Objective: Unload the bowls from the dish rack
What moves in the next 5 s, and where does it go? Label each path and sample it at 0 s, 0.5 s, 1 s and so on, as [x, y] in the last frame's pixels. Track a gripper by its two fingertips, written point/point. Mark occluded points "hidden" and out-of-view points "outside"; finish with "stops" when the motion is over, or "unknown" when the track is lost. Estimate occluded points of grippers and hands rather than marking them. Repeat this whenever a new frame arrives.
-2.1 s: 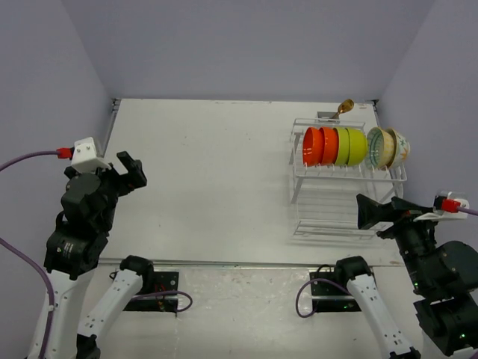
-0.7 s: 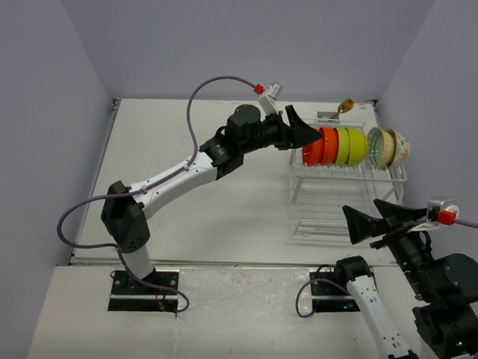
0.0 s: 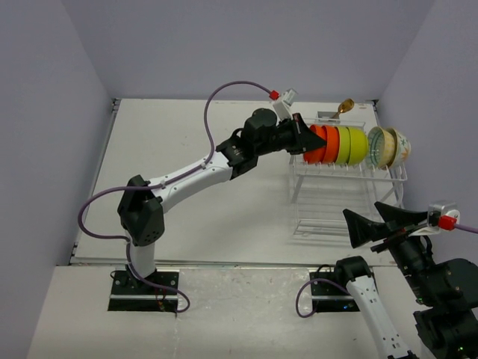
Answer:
orange bowl: [315, 144] [312, 146] [309, 145] [302, 140] [262, 122] [197, 137] [181, 157] stops
robot's left gripper: [324, 142]/[324, 142] [318, 145]/[318, 145] [313, 143]/[313, 143] [305, 139]/[305, 139] [276, 119]/[276, 119] [203, 144]/[203, 144] [194, 157]/[196, 158] [202, 135]/[225, 132] [304, 147]/[316, 147] [319, 142]/[326, 141] [328, 140]/[328, 140]
robot's right gripper: [347, 205]/[375, 199] [346, 206]/[374, 200] [346, 206]/[374, 200] [346, 206]/[374, 200] [346, 206]/[374, 200] [343, 209]/[370, 200] [342, 210]/[369, 201] [341, 209]/[368, 200] [351, 204]/[378, 199] [357, 207]/[386, 202] [355, 211]/[383, 204]

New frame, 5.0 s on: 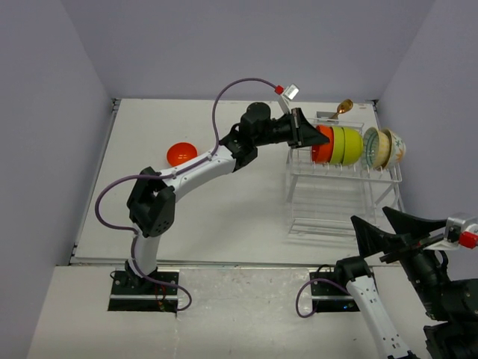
orange bowl: [323, 144] [323, 144] [320, 143] [295, 132] [229, 126] [175, 140] [177, 144] [180, 153] hidden [180, 153] [180, 153]
robot's left gripper: [327, 140]/[328, 140] [324, 144]/[324, 144] [318, 143]/[318, 143] [307, 133]/[307, 133] [225, 117]/[225, 117] [190, 142]/[190, 142] [193, 144]/[193, 144] [187, 154]/[198, 154] [229, 116]/[253, 117] [314, 147]/[329, 148] [329, 137]/[336, 137]
robot's right gripper: [355, 211]/[383, 204] [356, 214]/[385, 205] [356, 215]/[385, 206] [357, 218]/[386, 208] [345, 211]/[373, 201] [339, 205]/[366, 195] [337, 207]/[364, 197] [336, 207]/[363, 197] [337, 204]/[364, 194] [359, 201]/[388, 198] [361, 202]/[391, 200]

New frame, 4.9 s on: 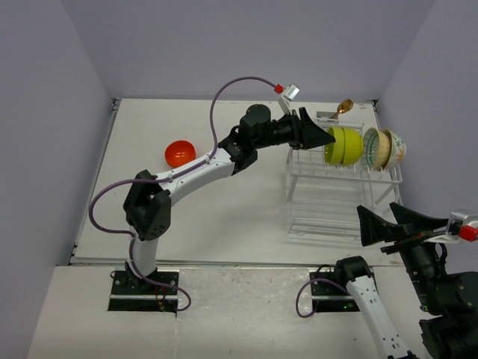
robot's left gripper: [325, 139]/[334, 140] [337, 136]/[339, 136] [340, 141]/[341, 141] [338, 140]/[339, 140] [337, 134]/[339, 134] [337, 132]/[340, 131] [340, 133]/[343, 133] [336, 132]/[341, 132] [337, 132]/[343, 132] [341, 136]/[344, 136] [340, 143]/[340, 143]

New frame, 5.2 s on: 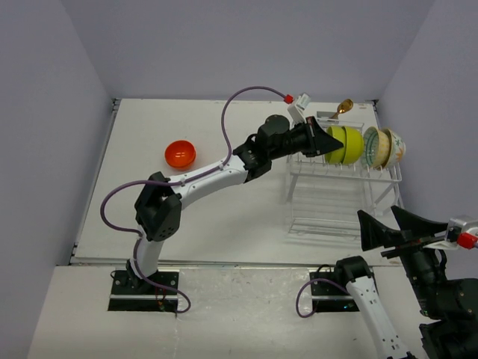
lime green bowl: [335, 145] [332, 146] [325, 140] [304, 121] [261, 103] [230, 157] [226, 156] stops
robot's left gripper: [340, 144]/[340, 144] [332, 146]/[332, 146] [327, 144]/[327, 144] [319, 128]/[319, 128] [272, 102]/[272, 102] [242, 163]/[242, 163] [230, 161]/[245, 166] [299, 105]/[320, 113] [327, 144]/[345, 146] [341, 142]/[353, 143] [353, 145]/[354, 145]
robot's right gripper: [362, 206]/[392, 203] [362, 206]/[392, 203] [362, 207]/[392, 203] [361, 207]/[391, 203] [361, 207]/[391, 203] [358, 208]/[388, 203] [357, 209]/[386, 203] [354, 210]/[381, 202] [358, 214]/[385, 205] stops

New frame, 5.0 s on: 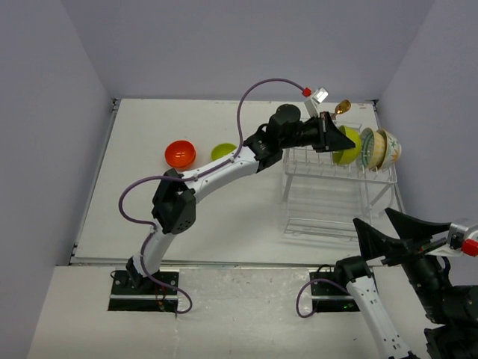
lime green bowl: [347, 145] [355, 144] [323, 96] [238, 114] [224, 145] [225, 153] stops
robot's left gripper: [353, 145]/[354, 145] [356, 144]/[356, 144] [331, 101]/[331, 101] [246, 127]/[246, 127] [232, 150]/[232, 150] [236, 159]/[236, 159] [231, 158]/[239, 162] [225, 137]/[250, 148] [170, 162]/[199, 164] [159, 188]/[186, 188] [160, 186]/[188, 187]
robot's right gripper: [357, 214]/[386, 205] [357, 214]/[386, 205] [358, 214]/[386, 205] [353, 214]/[381, 204] [347, 213]/[374, 202] [345, 212]/[371, 201] [344, 211]/[371, 201] [338, 189]/[366, 186] [369, 131]/[393, 136] [365, 134]/[384, 131] [361, 135]/[378, 130]

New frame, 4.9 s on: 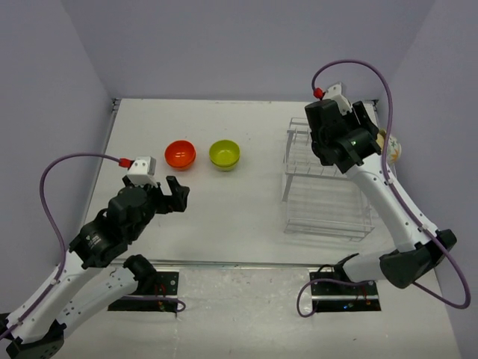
cream bowl with teal pattern: [370, 149] [371, 149] [372, 148] [371, 147] [369, 144] [360, 137] [342, 123] [278, 152] [254, 154] [250, 153] [238, 158]
robot's left gripper: [161, 186]/[188, 187] [161, 186]/[189, 188] [162, 187]/[189, 188] [162, 187]/[189, 189] [162, 187]/[189, 189] [164, 187]/[190, 189] [166, 182]/[193, 186] [224, 124]/[252, 131] [237, 138]/[243, 139] [235, 145]/[239, 146] [205, 159]/[205, 159]
robot's right gripper: [360, 134]/[378, 129] [366, 140]/[379, 135] [377, 137]/[381, 136] [380, 135]/[380, 135] [378, 131]/[378, 131] [373, 128]/[373, 128] [366, 115]/[367, 115] [297, 146]/[297, 146] [271, 146]/[271, 146] [266, 147]/[267, 147] [256, 147]/[282, 146]

